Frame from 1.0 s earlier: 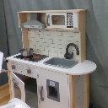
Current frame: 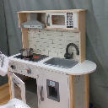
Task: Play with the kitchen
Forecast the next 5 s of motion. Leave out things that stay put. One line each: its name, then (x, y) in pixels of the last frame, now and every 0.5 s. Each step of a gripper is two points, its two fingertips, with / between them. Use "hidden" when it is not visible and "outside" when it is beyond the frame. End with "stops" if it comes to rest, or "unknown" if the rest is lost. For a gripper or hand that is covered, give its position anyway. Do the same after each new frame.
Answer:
gripper: (13, 67)/(12, 73) (15, 70)/(15, 75) (17, 71)/(17, 76) (19, 72)/(21, 75) (22, 72)/(24, 75) (23, 73)/(26, 76) (24, 74)/(28, 77) (26, 75)/(27, 76) (27, 76)/(27, 76) (27, 78)/(27, 78) (29, 82)/(29, 82)

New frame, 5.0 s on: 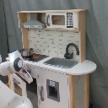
white toy oven door with window: (19, 92) (16, 93) (14, 94) (12, 94) (10, 94) (8, 94) (6, 94) (5, 93) stops
gripper: (29, 82)/(29, 82) (28, 87)/(28, 87) (23, 90)/(23, 90) (20, 90)/(20, 90) (18, 89)/(18, 89) (14, 89)/(14, 89) (9, 89)/(9, 89) (4, 89)/(4, 89) (3, 87)/(3, 87) (4, 86)/(4, 86) (5, 86)/(5, 86)

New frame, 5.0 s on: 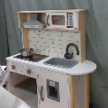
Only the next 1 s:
gripper: (5, 86)/(5, 86) (6, 84)/(3, 89) (7, 82)/(2, 90)

